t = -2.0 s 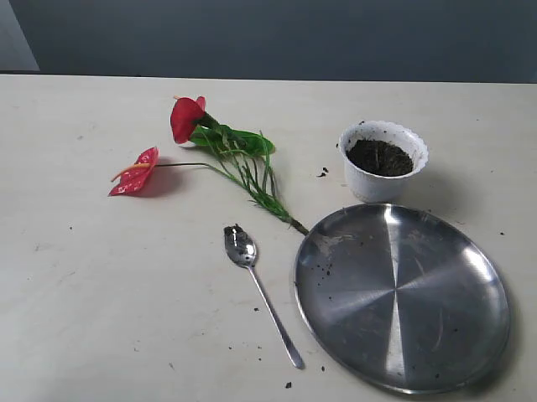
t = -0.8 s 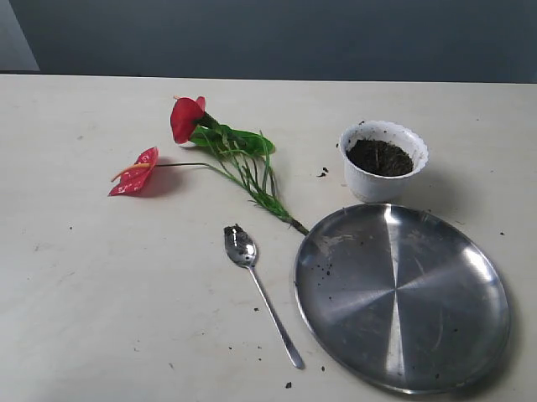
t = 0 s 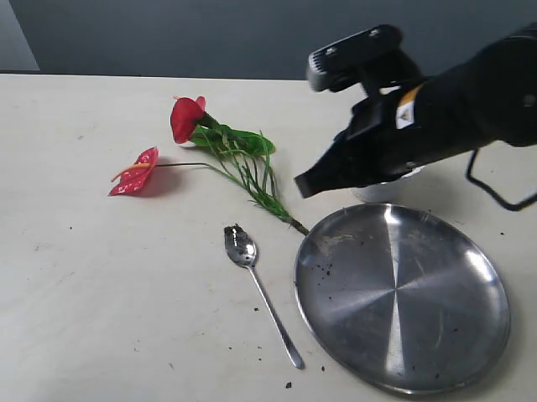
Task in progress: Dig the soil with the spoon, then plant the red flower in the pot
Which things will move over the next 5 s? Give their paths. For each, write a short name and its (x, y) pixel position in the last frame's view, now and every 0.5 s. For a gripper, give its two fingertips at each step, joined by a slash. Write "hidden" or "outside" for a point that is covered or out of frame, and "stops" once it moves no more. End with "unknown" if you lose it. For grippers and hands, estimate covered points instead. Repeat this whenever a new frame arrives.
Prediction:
long metal spoon: (263, 295) (263, 295) (263, 295) (263, 295) (258, 297) (243, 302) (202, 261) (298, 102) hidden hidden (422, 111)
black robot gripper: (337, 179)/(361, 179) (267, 266)/(292, 264) (254, 297)/(272, 291) (252, 295)/(265, 289) (249, 300)/(260, 294) (238, 308)/(248, 302) (202, 271)/(211, 265) (288, 105)/(293, 97) (401, 75)/(406, 68) (412, 98)/(411, 91) (422, 121)/(415, 115)

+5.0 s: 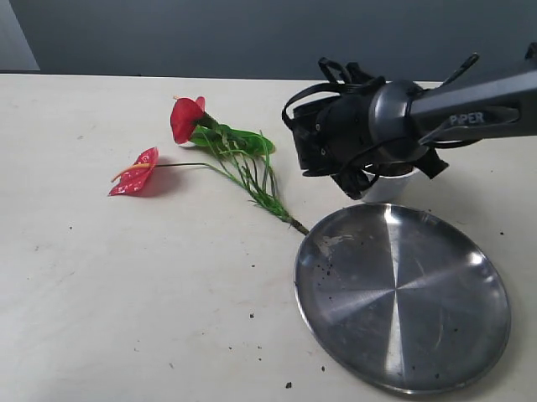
long metal spoon: (422, 111) (421, 116) (426, 114) (430, 117) (429, 121) (441, 126) (382, 184) (374, 259) (381, 293) (381, 295) (381, 297)
black robot gripper: (422, 121)/(415, 115) (420, 127)/(414, 120) (425, 125)/(418, 118) (427, 128)/(420, 121) (426, 132)/(420, 125) (435, 131)/(436, 123) (377, 191)/(387, 185) (371, 265)/(382, 259) (379, 298)/(390, 292) (376, 300)/(393, 292) (365, 284)/(392, 276)

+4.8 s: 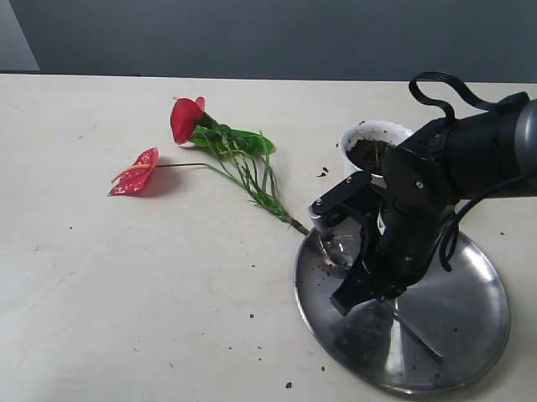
red flower with green stems: (211, 159) (211, 159) (211, 159) (211, 159) (211, 159) (211, 159) (203, 130) (189, 82) (232, 25) (345, 0) (428, 0)
black robot gripper: (373, 301)/(398, 291) (353, 258)/(383, 253) (318, 175)/(349, 171) (270, 170)/(298, 171) (232, 182)/(256, 173) (234, 193)/(254, 184) (230, 166)/(246, 159) (221, 114)/(235, 110) outside (395, 27)/(407, 29) (423, 35)/(435, 38)

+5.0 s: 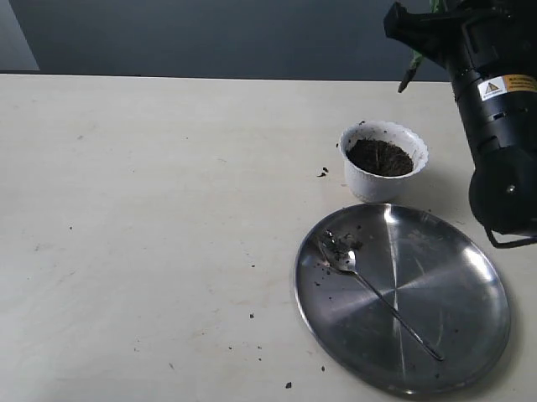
red flower with green stems: (428, 0) (408, 21) (394, 36) (389, 44) (397, 55) (375, 67) (356, 71) (357, 69) (355, 73) (382, 67) (362, 70)
black robot gripper: (423, 35)/(435, 38) (393, 77)/(405, 80) (378, 101)/(390, 103) (375, 109)/(388, 111) (382, 121)/(395, 124) (376, 132)/(389, 134) (369, 135)/(381, 137) (369, 133)/(382, 135) (367, 137)/(383, 138) (361, 134)/(402, 134) (356, 142)/(396, 132)

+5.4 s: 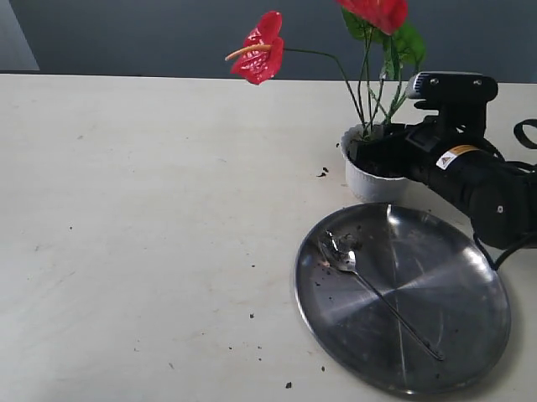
black robot gripper: (352, 149)/(391, 131) (383, 138)/(410, 108) (454, 194)/(474, 141) (471, 187)/(489, 125) (497, 259)/(512, 229) (526, 350)/(535, 362) outside outside outside outside outside

